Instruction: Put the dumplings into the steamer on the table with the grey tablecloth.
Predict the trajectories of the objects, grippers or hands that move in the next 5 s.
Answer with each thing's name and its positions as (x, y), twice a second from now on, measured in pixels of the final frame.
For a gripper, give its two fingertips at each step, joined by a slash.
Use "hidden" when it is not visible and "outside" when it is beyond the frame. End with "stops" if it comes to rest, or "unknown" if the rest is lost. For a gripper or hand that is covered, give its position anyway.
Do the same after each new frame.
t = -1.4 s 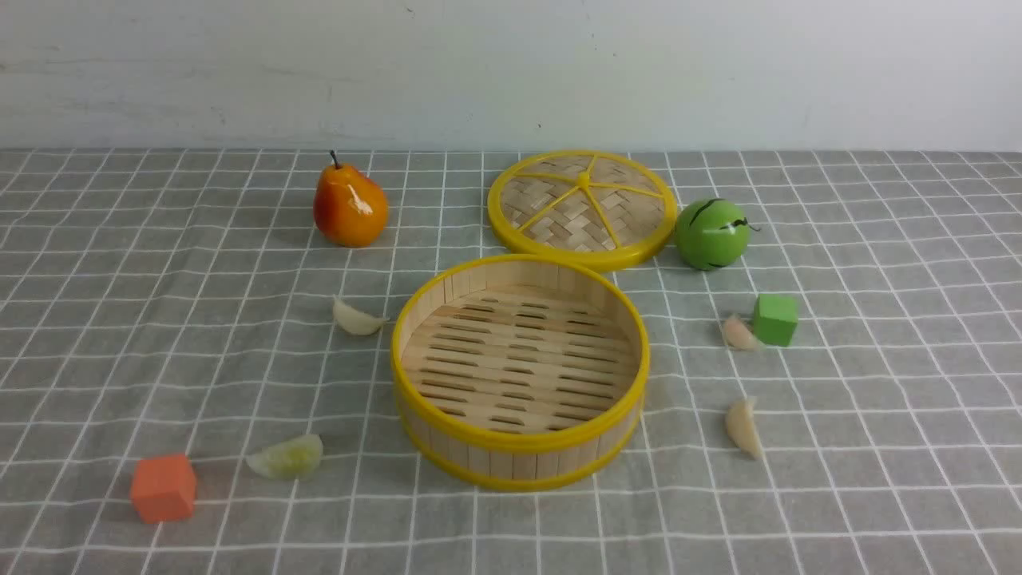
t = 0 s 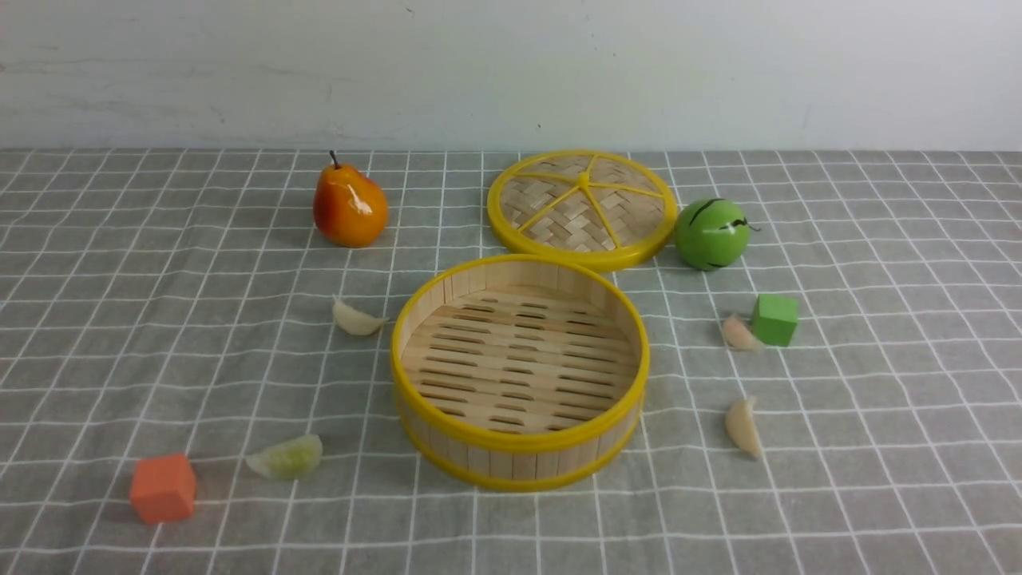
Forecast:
pale green dumpling: (287, 458) (287, 458) (287, 458) (287, 458) (287, 458) (281, 461) (277, 474) (288, 478) (427, 334) (468, 311) (473, 319)
robot's left gripper: outside outside outside (166, 359)/(166, 359) (255, 424)/(270, 427) (289, 432)/(328, 449) (280, 444)/(326, 448) (278, 479)/(312, 483) (439, 308)/(467, 298) (463, 333)/(490, 326) (438, 269)/(500, 255)
robot's right gripper: outside outside outside outside (894, 513)/(894, 513) (855, 514)/(855, 513) (854, 514)/(855, 513) (847, 514)/(847, 514) (840, 495)/(841, 494) stops

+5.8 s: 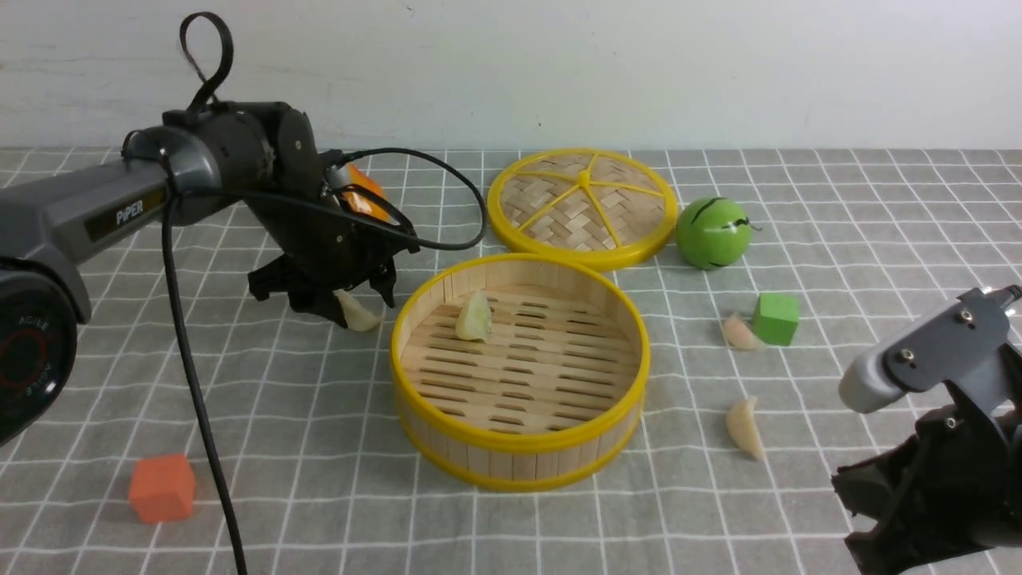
white dumpling: (356, 313) (356, 315) (392, 337) (462, 390) (462, 377) stops
beige dumpling: (743, 426) (743, 426) (743, 426) (743, 426) (743, 426) (743, 426) hidden hidden hidden (540, 375) (540, 375)
pink dumpling: (738, 332) (738, 332) (738, 332) (738, 332) (738, 332) (738, 332) (738, 332) (738, 332) (739, 333) (741, 334) (683, 297)
robot's left gripper: (349, 315)/(394, 298) (341, 319)/(377, 308) (413, 246)/(441, 241) (456, 384)/(491, 388) (435, 244)/(497, 246) (193, 147)/(195, 147) (15, 549)/(15, 549) (91, 558)/(91, 558) (94, 556)/(94, 556) (98, 533)/(98, 533) (94, 530)/(95, 530)
robot's right gripper: (837, 492)/(842, 489) (831, 492)/(836, 489) (830, 489)/(835, 486) (820, 490)/(826, 486) (807, 439)/(834, 429) (714, 424)/(756, 413) (645, 335)/(663, 328) (513, 391)/(549, 378) (662, 281)/(720, 265) (699, 326)/(742, 315) (716, 347)/(732, 342)

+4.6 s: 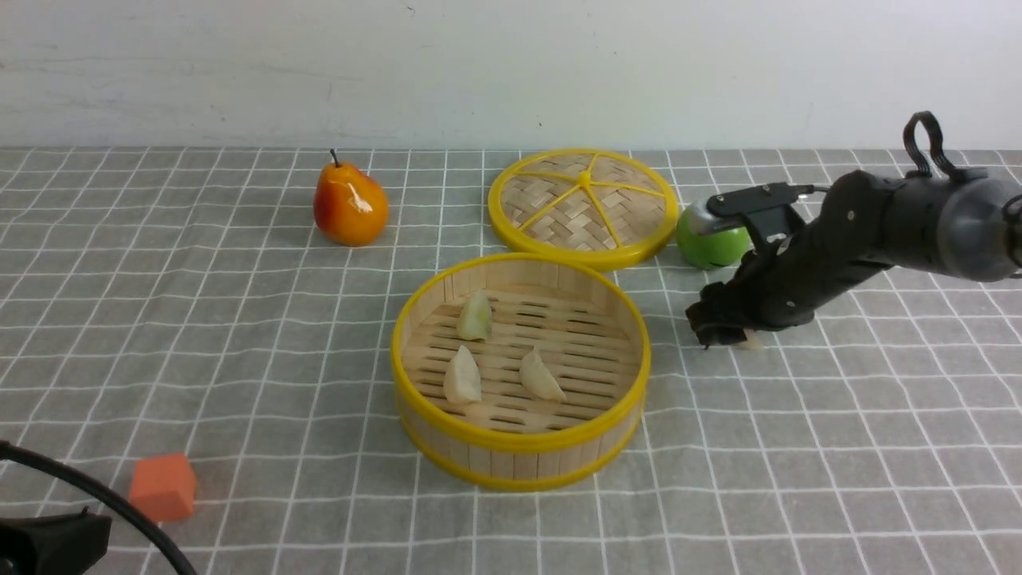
pink dumpling: (741, 334) (668, 288) (624, 260) hidden (551, 329) stops
green toy watermelon: (712, 233) (712, 233) (712, 233) (712, 233) (715, 236) (722, 243) (728, 249) (728, 247) (722, 241) stops
robot's left gripper: (95, 531)/(95, 531) (93, 530)/(95, 530) (96, 516)/(100, 517) (94, 515)/(101, 517) (92, 515)/(102, 517) (90, 515)/(104, 518) (82, 527)/(98, 531) (82, 532)/(99, 536) (81, 532)/(100, 536) outside outside
robot's right gripper: (698, 338)/(739, 327) (714, 340)/(731, 335) (534, 305)/(552, 299) (561, 213)/(615, 194) outside outside outside outside stops

